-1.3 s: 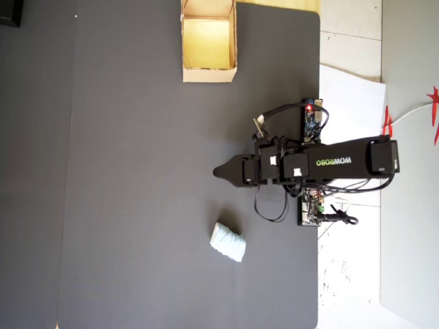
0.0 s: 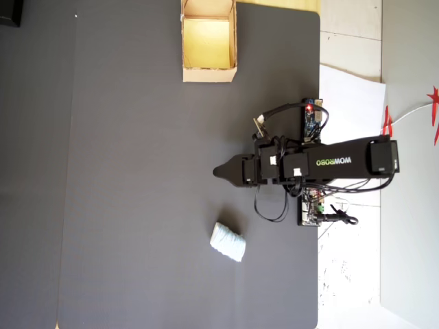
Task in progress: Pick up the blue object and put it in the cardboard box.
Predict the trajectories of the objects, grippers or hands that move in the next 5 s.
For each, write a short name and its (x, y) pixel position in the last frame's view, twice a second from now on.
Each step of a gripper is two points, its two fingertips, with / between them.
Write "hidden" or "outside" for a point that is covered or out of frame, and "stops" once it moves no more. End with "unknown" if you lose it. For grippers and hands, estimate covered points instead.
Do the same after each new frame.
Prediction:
light blue spool of yarn: (228, 242) (228, 242) (228, 242) (228, 242) (228, 242) (228, 242) (228, 242) (229, 240) (222, 230) (214, 219) (206, 182)
black robot gripper: (213, 172)/(217, 172) (213, 172)/(217, 172) (214, 182)/(217, 182) (219, 205)/(222, 204) (227, 235)/(231, 232) (223, 248)/(229, 241) (224, 253)/(234, 238) (225, 255)/(235, 237) (219, 246)/(227, 230) (210, 234)/(217, 222) (199, 194)/(207, 187)

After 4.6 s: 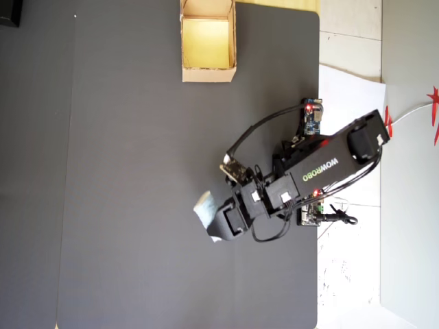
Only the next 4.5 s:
light blue spool of yarn: (212, 217) (204, 173) (207, 128) (208, 89) (209, 50) (209, 36) stops
black robot gripper: (208, 232)/(215, 221) (196, 184)/(205, 179) (197, 134)/(205, 134) (200, 85)/(206, 98) (203, 37)/(208, 62) (202, 23)/(206, 53) (195, 92)/(202, 110) (197, 145)/(205, 155) (210, 162)/(214, 163) (213, 162)/(216, 164)

